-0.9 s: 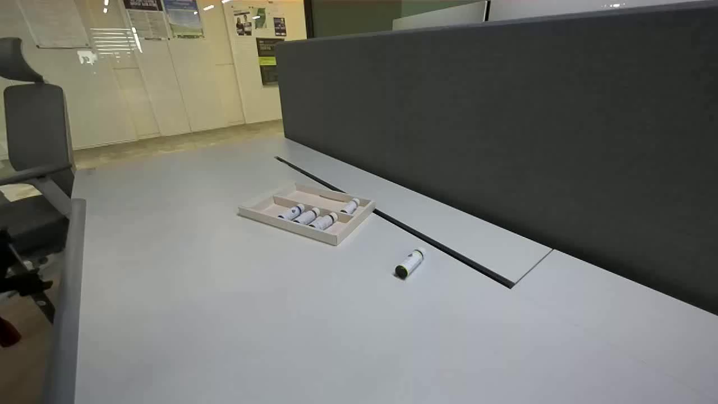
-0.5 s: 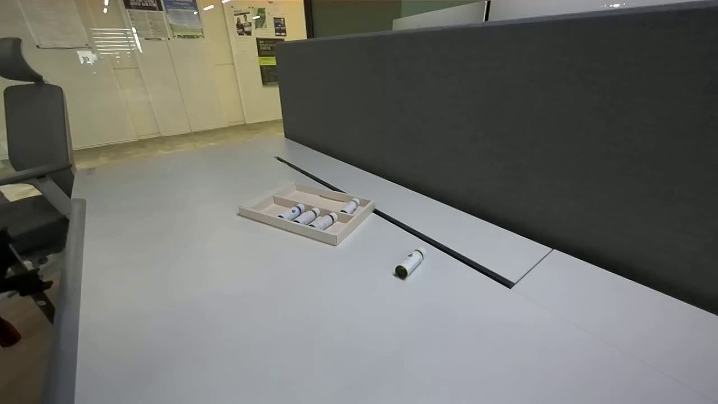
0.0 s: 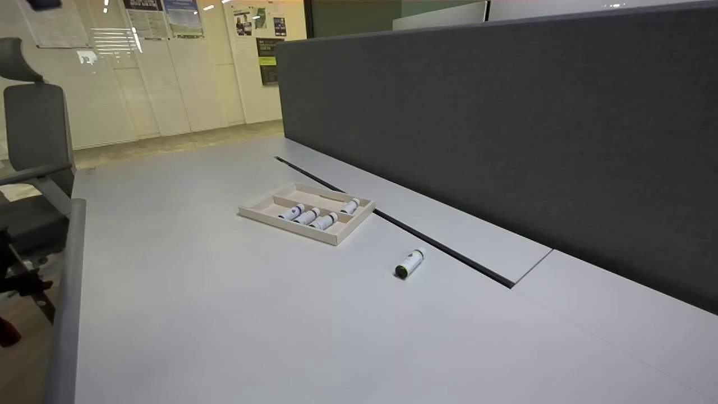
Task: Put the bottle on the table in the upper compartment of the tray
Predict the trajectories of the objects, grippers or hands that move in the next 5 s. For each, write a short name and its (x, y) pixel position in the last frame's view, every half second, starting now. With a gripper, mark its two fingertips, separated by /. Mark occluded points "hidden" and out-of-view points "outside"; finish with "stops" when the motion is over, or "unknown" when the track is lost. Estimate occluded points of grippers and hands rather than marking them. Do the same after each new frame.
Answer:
gripper: outside/(50, 3) (216, 94)/(180, 98) (344, 122)/(294, 126) (372, 130)/(320, 133) (374, 135)/(323, 136) (427, 170)/(375, 168) (447, 202)/(397, 198) (450, 219)/(402, 212) (436, 253)/(389, 243) (422, 281)/(390, 272) (416, 275)/(403, 271)

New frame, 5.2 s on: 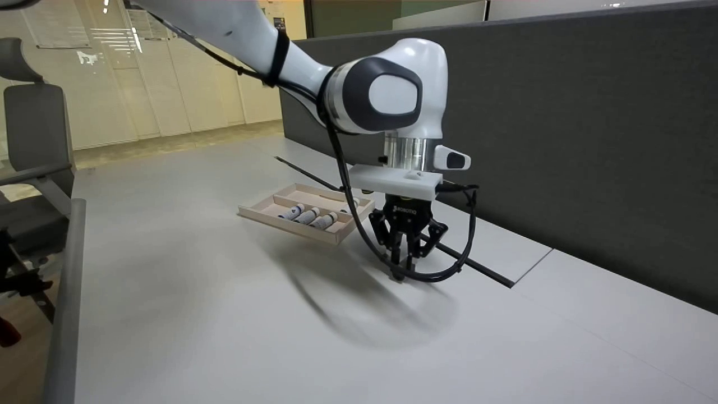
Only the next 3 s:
small white bottle with dark cap: (404, 264) (386, 231) (365, 197) (344, 188) (333, 193) stops
gripper: (409, 275)/(396, 271) (391, 241)/(379, 238) (372, 199)/(361, 198) (345, 196)/(335, 194) (336, 201)/(326, 199) stops

